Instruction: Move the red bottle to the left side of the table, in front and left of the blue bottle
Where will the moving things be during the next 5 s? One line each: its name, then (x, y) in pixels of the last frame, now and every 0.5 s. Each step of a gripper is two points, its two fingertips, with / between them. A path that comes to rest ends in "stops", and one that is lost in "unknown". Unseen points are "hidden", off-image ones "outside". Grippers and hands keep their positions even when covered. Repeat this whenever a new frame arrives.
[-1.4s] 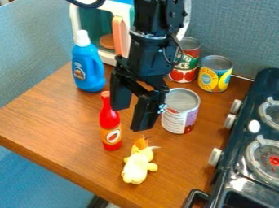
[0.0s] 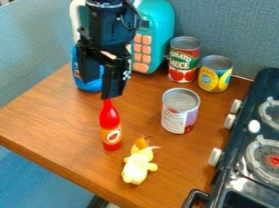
red sauce bottle: (110, 122) (110, 122) (110, 122) (110, 122) (113, 126) (96, 91) (66, 78) (49, 78) (45, 79) (44, 88) (44, 92)
black robot gripper: (91, 81)/(112, 97) (94, 83)/(115, 99) (95, 90)/(116, 106) (96, 101)/(114, 115) (99, 110)/(109, 116) (80, 74)/(90, 79) (51, 62)/(62, 66) (35, 63)/(45, 66) (31, 64)/(41, 68) (30, 72)/(40, 76) (29, 78)/(38, 81)

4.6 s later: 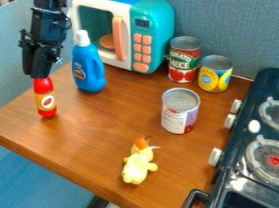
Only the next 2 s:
black robot gripper: (30, 74)/(39, 78) (28, 79)/(38, 82) (26, 79)/(39, 85) (24, 66)/(43, 75) (25, 41)/(45, 52)

